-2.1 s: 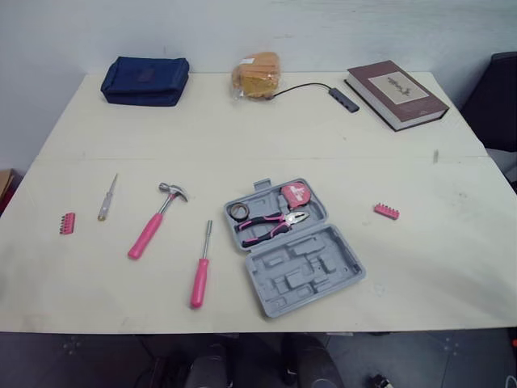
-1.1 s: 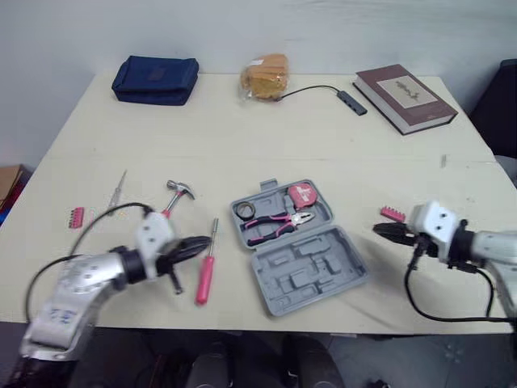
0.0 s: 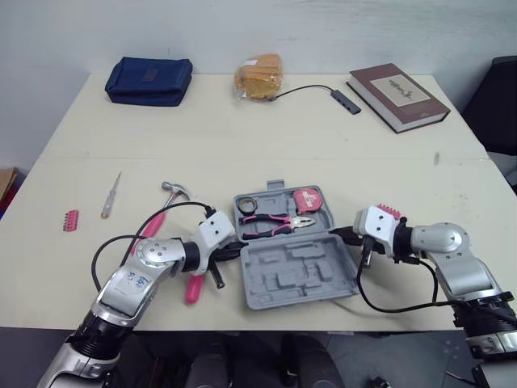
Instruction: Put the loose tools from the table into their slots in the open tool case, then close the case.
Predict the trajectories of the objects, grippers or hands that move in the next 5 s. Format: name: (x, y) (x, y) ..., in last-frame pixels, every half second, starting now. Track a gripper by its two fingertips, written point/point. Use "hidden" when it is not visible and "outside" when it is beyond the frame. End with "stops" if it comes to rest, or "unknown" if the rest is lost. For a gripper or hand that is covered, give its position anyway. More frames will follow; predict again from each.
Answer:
grey tool case: (291, 247) (280, 258) stops
clear tester screwdriver: (111, 196) (110, 197) (113, 195) (111, 196) (111, 196) (107, 197) (107, 197) (113, 196) (153, 210) (246, 249) (268, 258)
left gripper: (248, 243)/(246, 248) (233, 251)/(231, 255) (193, 245)/(198, 251) (61, 211)/(83, 225) outside (38, 210)/(76, 215) (103, 205)/(125, 209) (110, 203)/(121, 207) (147, 214)/(150, 219) (228, 245)/(228, 255) (250, 254)/(249, 263)
right gripper: (330, 230)/(329, 233) (324, 243)/(323, 246) (358, 238)/(352, 247) (474, 217)/(446, 251) (495, 214)/(464, 250) (405, 193)/(381, 231) (348, 199)/(333, 246) (349, 198)/(332, 245) (354, 205)/(338, 252) (367, 225)/(355, 271) (369, 229)/(356, 276)

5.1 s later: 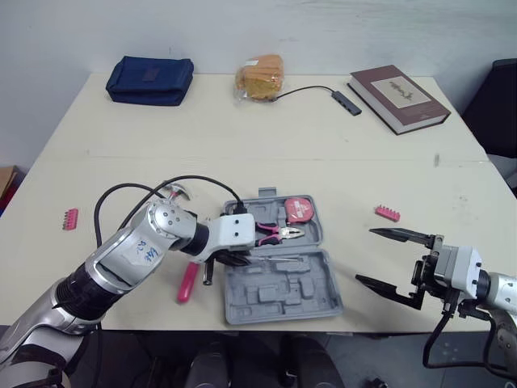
pink-handled hammer: (161, 216) (161, 216) (161, 216) (161, 216) (161, 216) (160, 220) (157, 221) (153, 221) (150, 222) (155, 220) (155, 220)
pink bit holder: (71, 219) (71, 219) (71, 219) (71, 219) (71, 219) (73, 223) (68, 225) (64, 227) (59, 230) hidden (65, 225)
pink bit holder: (389, 213) (389, 213) (389, 213) (389, 213) (389, 213) (384, 214) (381, 213) (378, 212) (376, 210) (382, 213) (382, 213)
left gripper: (251, 255)/(250, 264) (254, 248)/(254, 268) (257, 241)/(258, 272) (272, 250)/(271, 255) (275, 255)/(272, 259) (272, 257)/(270, 262) outside outside outside (103, 208)/(135, 221) (136, 219)/(158, 229)
right gripper: (369, 230)/(355, 276) (368, 228)/(353, 274) (367, 226)/(351, 272) (366, 224)/(350, 268) (366, 224)/(349, 268) (368, 225)/(349, 268) (413, 231)/(388, 269) (459, 238)/(427, 270) (505, 245)/(466, 272) (385, 195)/(363, 238) (346, 207)/(330, 257)

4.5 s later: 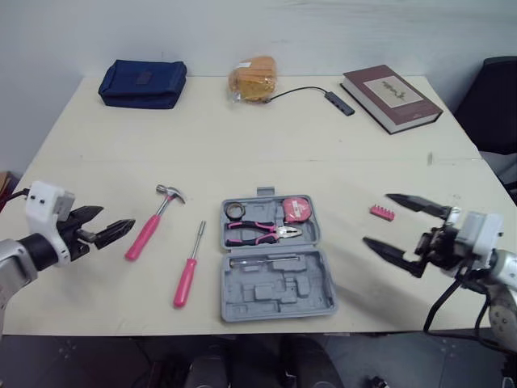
grey tool case: (275, 257) (275, 257) (279, 257) (280, 257) (279, 256) (279, 256) (279, 256) (279, 256) (283, 257) (286, 257) (282, 258)
pink-handled hammer: (155, 220) (155, 220) (176, 213) (224, 231) (287, 266) (284, 269) (282, 272) (280, 274) stops
pink bit holder: hidden (65, 225) (69, 221) (70, 220) (69, 221) (70, 221) (71, 220) (71, 220) (77, 219) (82, 218) (75, 223)
pink bit holder: (382, 213) (382, 213) (387, 214) (388, 214) (385, 213) (386, 214) (387, 214) (387, 214) (390, 216) (393, 218) (389, 216)
pink-handled screwdriver: (190, 266) (190, 266) (193, 265) (194, 264) (193, 264) (193, 264) (193, 264) (193, 264) (197, 263) (201, 263) (197, 266)
left gripper: (103, 208)/(135, 221) (136, 219)/(158, 229) (168, 213)/(180, 223) (216, 228)/(221, 240) (275, 261)/(276, 275) (279, 259)/(280, 273) (284, 257)/(283, 270) (284, 261)/(283, 271) (286, 270)/(284, 275) (274, 259)/(274, 271) (224, 229)/(231, 258)
right gripper: (385, 195)/(363, 238) (346, 207)/(330, 257) (355, 200)/(336, 249) (367, 208)/(347, 256) (373, 230)/(357, 276) (374, 230)/(357, 276) (374, 230)/(357, 275) (375, 232)/(358, 276) (376, 235)/(359, 278) (392, 235)/(372, 277) (430, 237)/(404, 275)

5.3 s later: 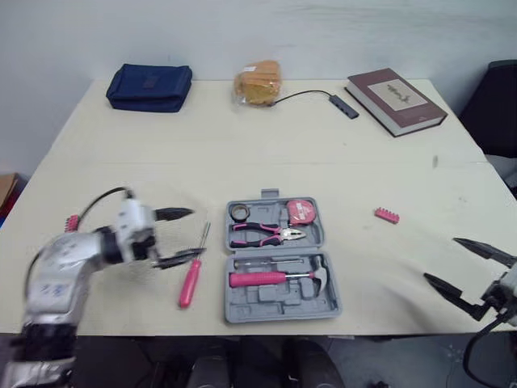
pink bit holder: (71, 226) (71, 226) (64, 230) (62, 233) (66, 232) (70, 231) (166, 239) (238, 276) (247, 292) (240, 289) (244, 289)
left gripper: (194, 211)/(205, 250) outside (0, 245)/(37, 243) (15, 242)/(46, 241) (39, 237)/(61, 236) (64, 232)/(76, 232) (166, 234)/(170, 245) (240, 267)/(239, 284) (246, 287)/(248, 301) (238, 285)/(241, 298) (244, 283)/(246, 296)
right gripper: (453, 238)/(423, 274) (499, 254)/(485, 290) (481, 240)/(458, 272) (433, 220)/(402, 253) (393, 210)/(368, 249) (354, 199)/(333, 244) (352, 209)/(335, 254) (354, 224)/(340, 268) (354, 230)/(338, 275) stops

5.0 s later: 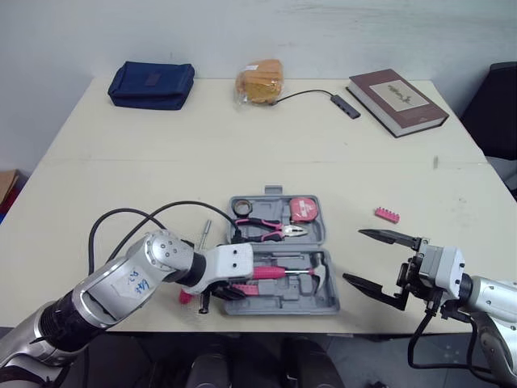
grey tool case: (280, 255) (279, 251) (279, 251) (279, 251) (282, 251) (279, 251) (277, 252) (274, 251) stops
pink bit holder: (387, 215) (385, 214) (385, 213) (383, 213) (387, 216) (385, 214) (381, 213) (376, 211) (377, 211) (377, 210) (371, 207)
pink-handled screwdriver: (195, 264) (193, 266) (192, 266) (192, 266) (196, 266) (192, 268) (190, 269) (187, 271) (187, 271) (186, 271) (183, 274)
left gripper: (244, 283)/(246, 296) (237, 267)/(236, 306) (246, 274)/(244, 279) (241, 278)/(239, 282) (246, 278)/(244, 283) (191, 221)/(200, 239) (26, 265)/(66, 275) (61, 236)/(98, 251) (167, 192)/(190, 225) (191, 199)/(210, 235) (186, 200)/(206, 238)
right gripper: (358, 230)/(343, 275) (359, 232)/(344, 275) (356, 231)/(341, 275) (359, 234)/(343, 278) (359, 230)/(343, 274) (442, 238)/(410, 270) (515, 279)/(507, 315) (514, 255)/(479, 289) (422, 211)/(402, 237) (389, 200)/(374, 225) (378, 204)/(365, 227)

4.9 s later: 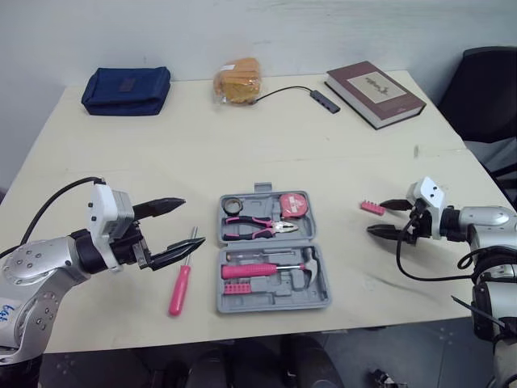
pink bit holder: (372, 208) (365, 206) (367, 203) (320, 238) (295, 272) (290, 283) (285, 283) stops
left gripper: (185, 200)/(205, 238) (190, 198)/(208, 238) (200, 204)/(216, 245) (214, 229)/(220, 276) (220, 243)/(222, 291) (222, 246)/(225, 293) (224, 246)/(229, 294) (222, 250)/(227, 297) (220, 250)/(226, 296) (217, 244)/(223, 290) (187, 237)/(201, 277)
right gripper: (380, 204)/(367, 229) (370, 203)/(360, 221) (372, 202)/(364, 213) (327, 233)/(324, 248) (301, 264)/(301, 281) (296, 275)/(298, 290) (290, 275)/(291, 290) (287, 271)/(291, 290) (291, 261)/(302, 292) (287, 273)/(288, 278) (310, 251)/(312, 256)

